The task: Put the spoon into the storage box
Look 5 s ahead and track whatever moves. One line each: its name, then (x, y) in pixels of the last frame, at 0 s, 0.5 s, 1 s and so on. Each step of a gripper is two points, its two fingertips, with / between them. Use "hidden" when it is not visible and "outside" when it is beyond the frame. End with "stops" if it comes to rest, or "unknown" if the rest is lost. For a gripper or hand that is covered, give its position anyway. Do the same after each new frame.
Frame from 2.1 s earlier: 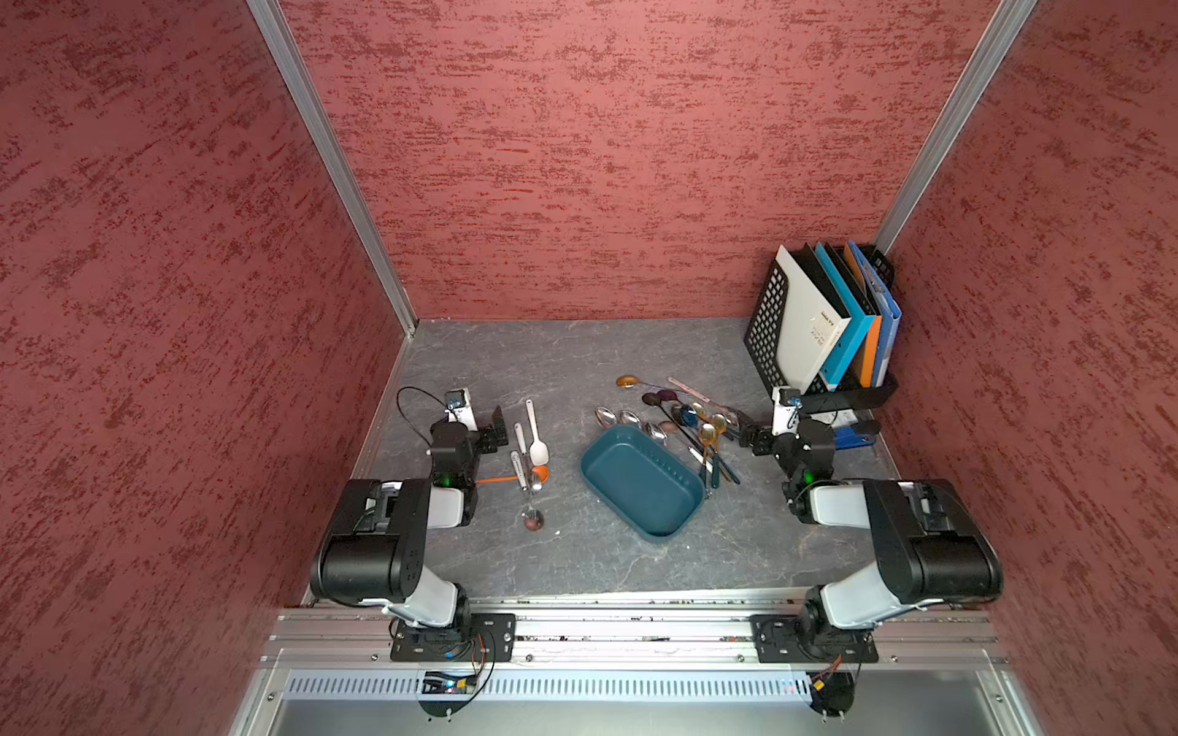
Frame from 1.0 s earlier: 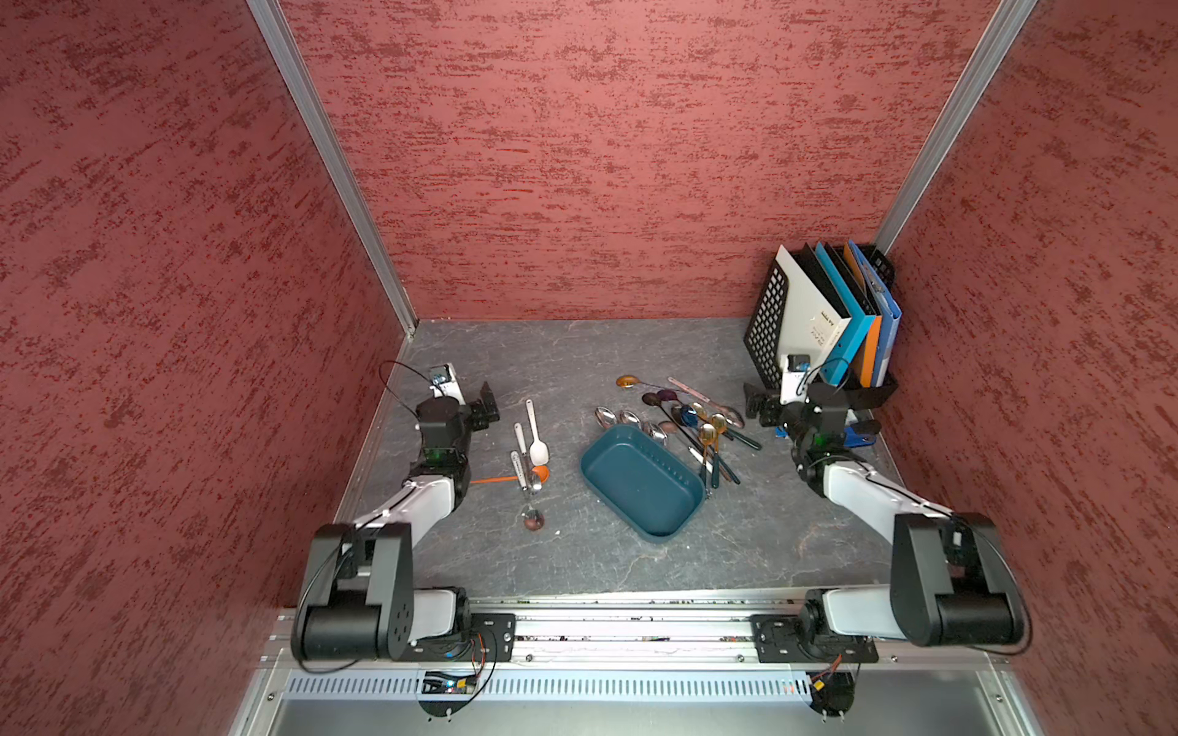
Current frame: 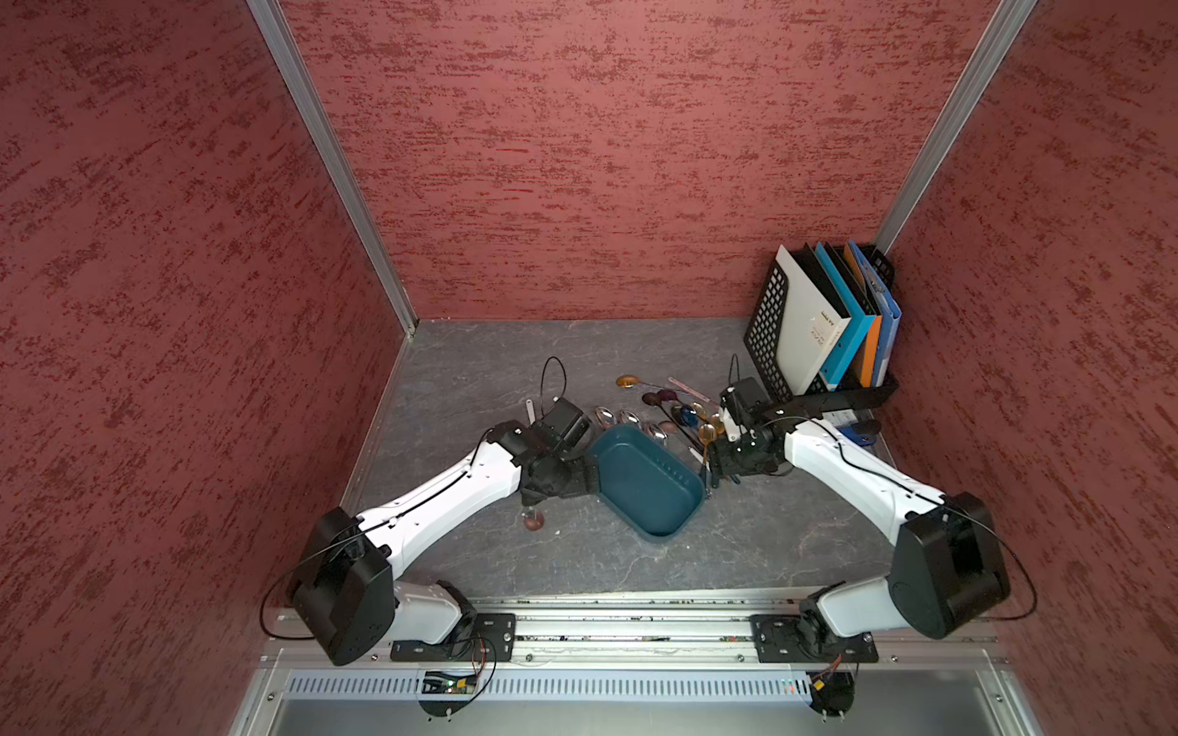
teal storage box: (642, 480) (636, 483) (621, 484) (614, 483) stops
robot's left gripper: (548, 493)/(595, 485) (560, 497)/(605, 491) (559, 489)/(597, 483) (567, 482)/(586, 481) (565, 466)/(575, 466) (558, 460)/(580, 461) (538, 471)/(569, 470) (532, 475)/(565, 473) (528, 478)/(561, 475) (526, 476)/(559, 473) (517, 479)/(548, 470)
robot's right gripper: (712, 470)/(745, 465) (696, 496)/(727, 489) (668, 518)/(698, 507) (688, 495)/(721, 487) (703, 472)/(728, 471) (696, 469)/(715, 469) (696, 468)/(712, 469) (697, 475)/(712, 476) (701, 478)/(711, 479) (705, 479)/(711, 479) (707, 468)/(713, 468)

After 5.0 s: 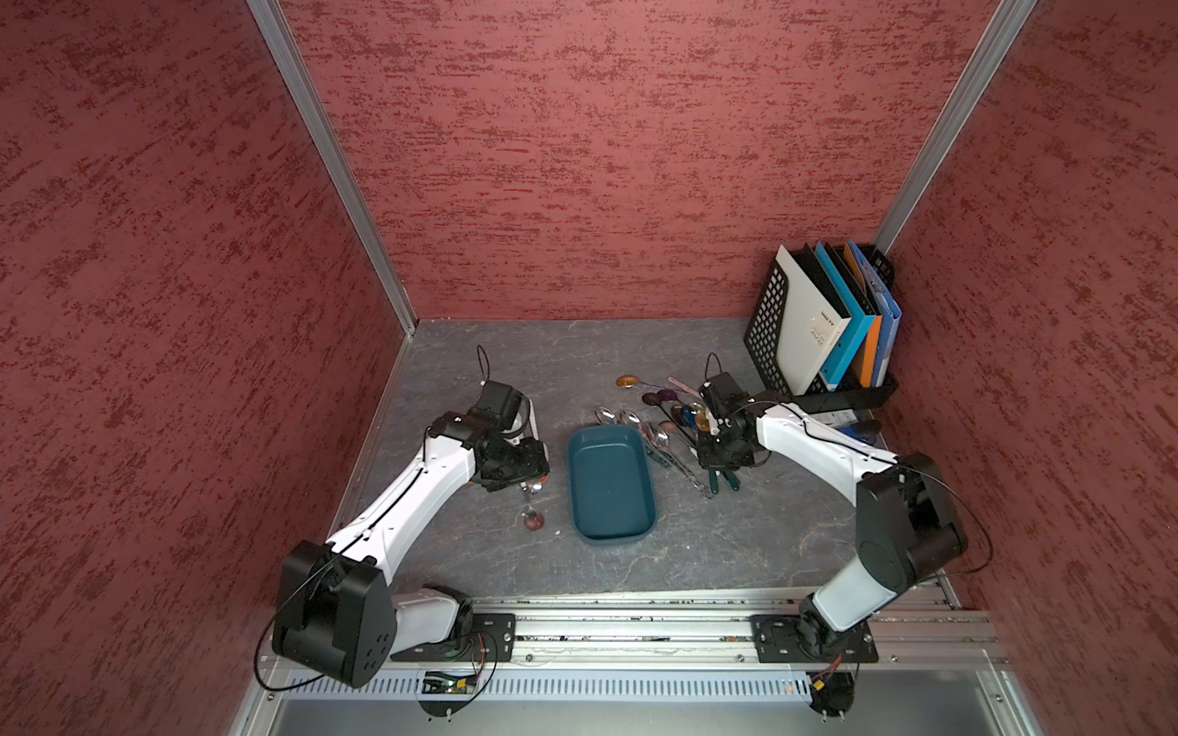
gold spoon with green handle: (709, 453) (664, 443) (635, 462) (628, 475) (624, 482) (624, 482) (624, 482) (623, 481) (618, 475) (619, 465) (622, 456)
robot's left gripper: (516, 479)/(547, 470) (511, 489)/(539, 474) (511, 490)/(539, 475) (511, 490)/(539, 475) (529, 478)/(559, 469) (554, 470)/(585, 466) (567, 467)/(583, 464) (566, 453)/(575, 450) (563, 443)/(571, 440) (567, 438)/(574, 434) (563, 439)/(581, 428)
robot's right gripper: (706, 466)/(712, 466) (657, 454)/(663, 453) (638, 475)/(645, 474) (632, 474)/(638, 472) (635, 471)/(643, 469) (690, 454)/(701, 453) (719, 464)/(731, 463) (723, 466)/(734, 466) (727, 466)/(732, 466) (728, 465)/(732, 464) (723, 440)/(728, 439)

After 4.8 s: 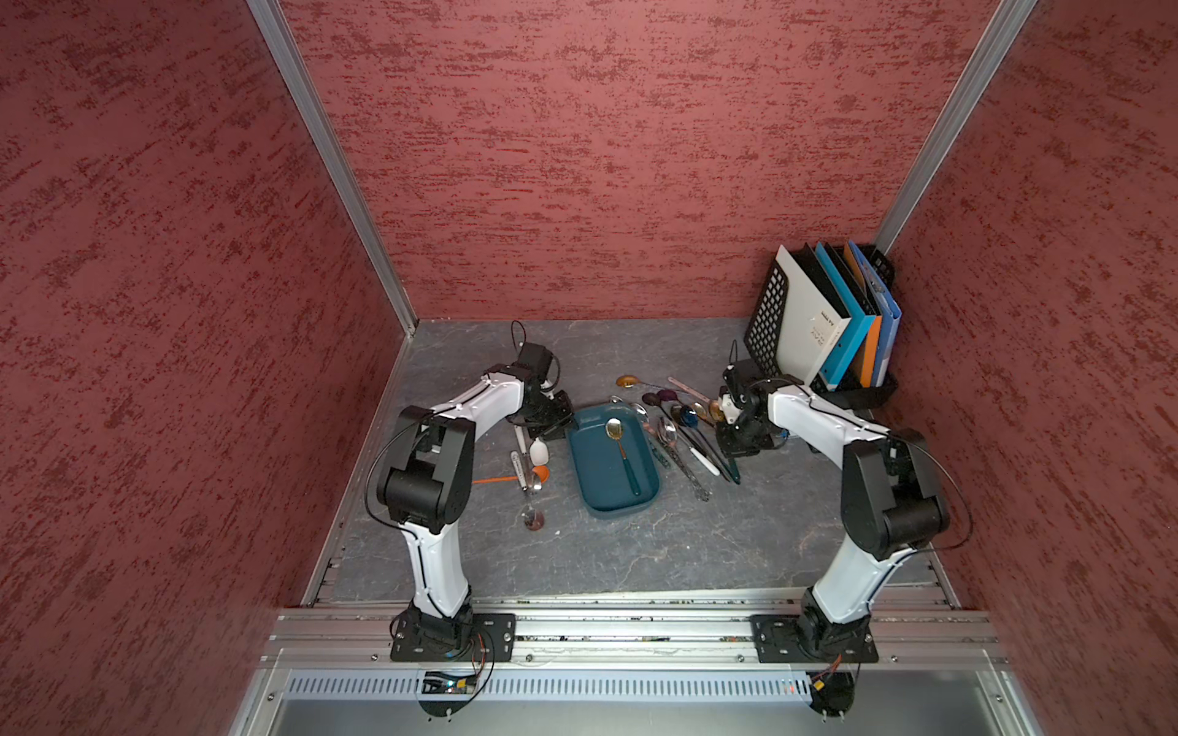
gold spoon with green handle: (725, 443) (677, 445) (630, 447) (630, 454) stops
robot's left gripper: (567, 434)/(578, 427) (552, 436)/(576, 426) (524, 475)/(552, 466) (521, 488)/(549, 478) (521, 489)/(550, 479) (525, 472)/(555, 463) (547, 462)/(578, 457) (566, 466)/(597, 463) (570, 470)/(600, 468) (565, 469)/(594, 466) (562, 467)/(580, 467)
robot's right gripper: (728, 455)/(732, 454) (694, 431)/(698, 430) (639, 459)/(643, 458) (631, 463)/(636, 462) (633, 470)/(643, 466) (656, 452)/(669, 447) (709, 434)/(727, 429) (729, 430)/(749, 423) (729, 447)/(746, 442) (729, 453)/(743, 450) (724, 466)/(735, 464)

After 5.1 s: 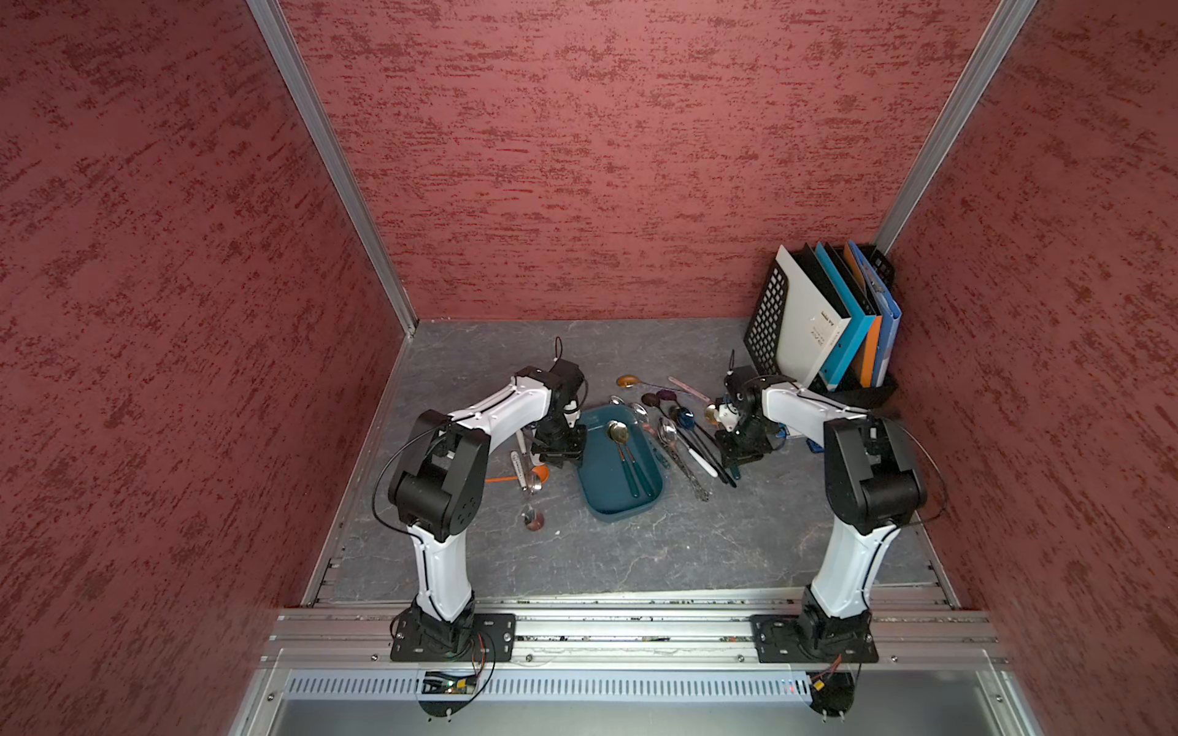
gold spoon with green handle: (723, 442) (722, 445) (724, 444) (729, 443) (698, 412) (633, 438) (630, 447) (628, 456) stops
robot's left gripper: (562, 465)/(580, 465) (560, 458)/(578, 459) (532, 453)/(556, 449) (504, 474)/(529, 464) (495, 486)/(519, 472) (495, 486)/(518, 470) (496, 485)/(520, 470) (505, 487)/(530, 474) (524, 470)/(553, 462) (562, 465)/(592, 464) (567, 476)/(583, 477)
robot's right gripper: (724, 468)/(734, 466) (726, 471)/(732, 470) (731, 478)/(736, 477) (738, 466)/(743, 465) (699, 439)/(705, 438) (643, 462)/(648, 461) (635, 472)/(640, 470) (634, 477)/(639, 475) (628, 476)/(645, 471) (655, 437)/(673, 431) (684, 450)/(701, 445)

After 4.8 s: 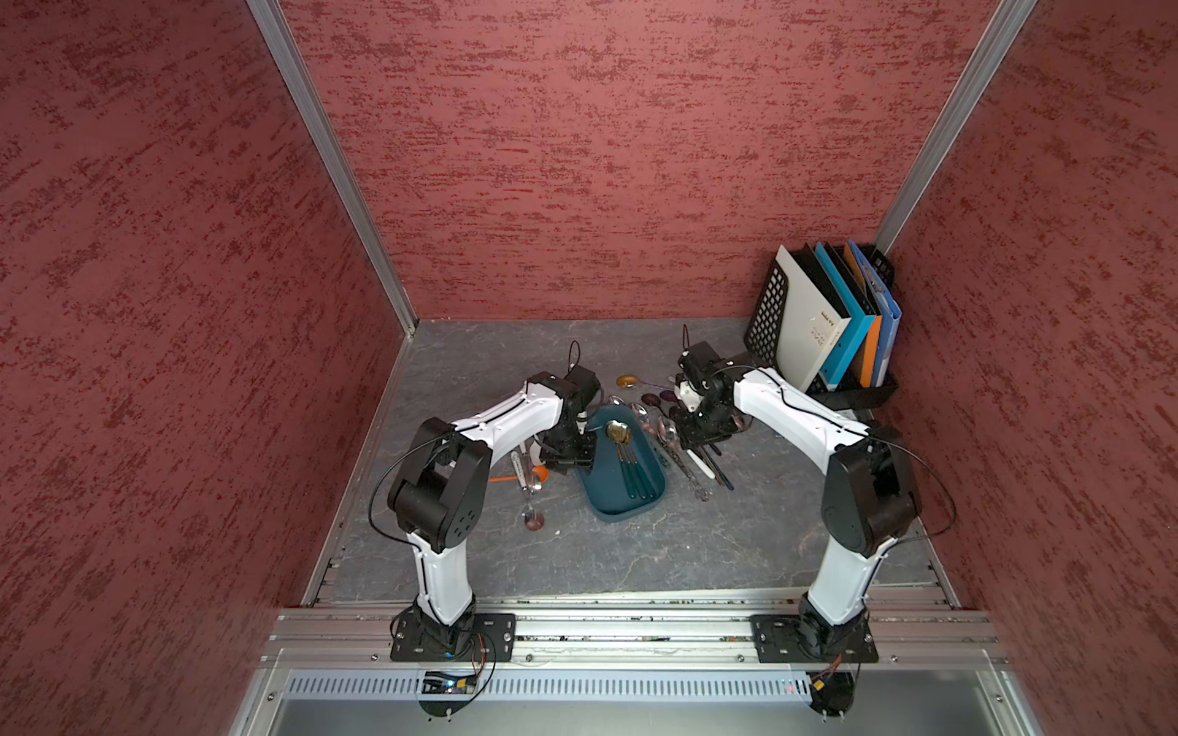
ornate silver spoon: (681, 462) (681, 462) (681, 462) (681, 462) (681, 462) (681, 462) (683, 458) (676, 441) (650, 438) (637, 452) (627, 463)
robot's left gripper: (568, 472)/(589, 473) (564, 475)/(576, 477) (557, 469)/(580, 472) (547, 470)/(573, 472) (545, 470)/(571, 472) (543, 468)/(569, 469) (536, 470)/(562, 468) (521, 473)/(548, 467) stops
robot's right gripper: (683, 447)/(701, 442) (682, 451)/(697, 447) (681, 460)/(691, 457) (682, 460)/(688, 458) (679, 458)/(680, 457) (678, 457)/(679, 457) (679, 454)/(680, 454) (679, 444)/(680, 444) (647, 435)/(648, 435) (631, 450)/(632, 449) (625, 457)/(626, 457)

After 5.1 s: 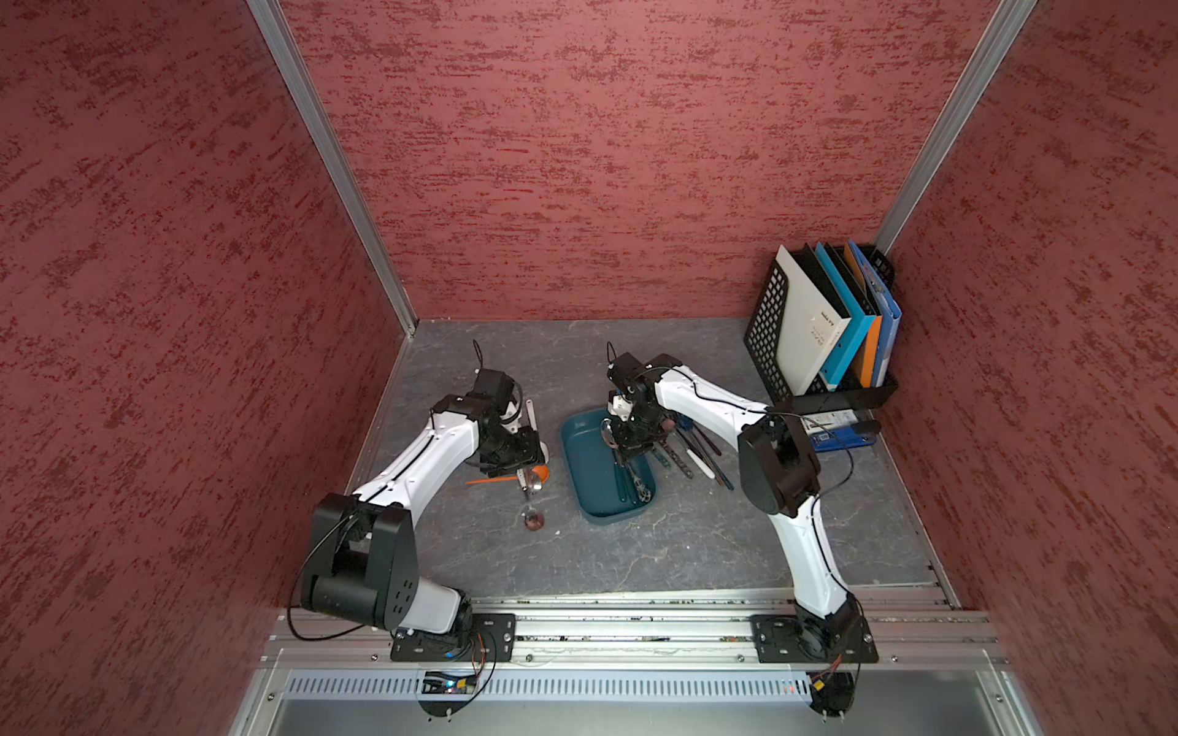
robot's left gripper: (517, 469)/(543, 461) (530, 461)/(556, 456) (537, 458)/(566, 456) (559, 458)/(590, 458) (565, 469)/(579, 468) (549, 475)/(559, 475) (541, 467)/(566, 467) (535, 463)/(563, 462) (532, 464)/(561, 463) (524, 468)/(553, 465) (518, 467)/(547, 463)
robot's right gripper: (626, 459)/(626, 459) (625, 464)/(626, 464) (619, 463)/(634, 460) (627, 436)/(644, 430) (666, 441)/(683, 435) (658, 444)/(674, 438) (653, 450)/(663, 445) (652, 457)/(662, 453) (655, 459)/(661, 455) (657, 458)/(660, 455) (649, 459)/(652, 457)

